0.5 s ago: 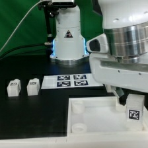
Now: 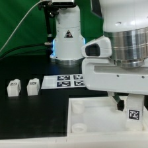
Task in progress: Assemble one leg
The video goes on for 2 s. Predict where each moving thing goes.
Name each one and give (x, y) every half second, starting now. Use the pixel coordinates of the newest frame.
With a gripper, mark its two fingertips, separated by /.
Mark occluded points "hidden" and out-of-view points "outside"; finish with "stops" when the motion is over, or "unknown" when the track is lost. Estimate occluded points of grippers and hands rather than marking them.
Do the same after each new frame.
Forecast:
gripper: (122, 109)/outside (132, 109)/(143, 114) (137, 108)/(139, 116) (138, 106)/(138, 119) outside

